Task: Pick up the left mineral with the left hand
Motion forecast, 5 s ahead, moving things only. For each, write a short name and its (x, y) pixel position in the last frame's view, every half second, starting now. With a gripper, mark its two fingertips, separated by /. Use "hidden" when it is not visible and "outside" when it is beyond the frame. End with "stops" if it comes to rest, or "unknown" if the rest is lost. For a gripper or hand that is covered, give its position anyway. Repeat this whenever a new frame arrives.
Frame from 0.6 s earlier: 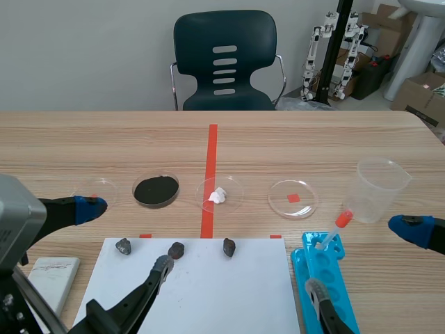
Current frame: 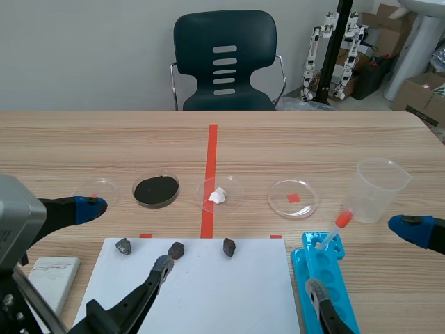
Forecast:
robot's left gripper: (101, 210)/(156, 255) (100, 212)/(154, 255) (87, 240)/(139, 267) (86, 231)/(138, 244) (98, 242)/(147, 247) (106, 240)/(155, 244) (112, 239)/(152, 241) (107, 242)/(146, 243) (100, 244)/(139, 245) (107, 246)/(135, 246) (116, 245)/(127, 246)

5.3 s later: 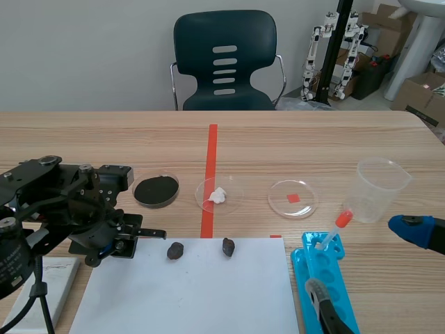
grey mineral rock: hidden hidden (134, 199) (128, 227) (113, 245) stops
robot's left gripper: (116, 245)/(126, 246) (105, 216)/(115, 217) (119, 192)/(129, 196) (122, 224)/(133, 232) (108, 241)/(118, 250) (108, 242)/(118, 252) (108, 242)/(118, 252) (108, 242)/(118, 252) (108, 238)/(118, 248) stops

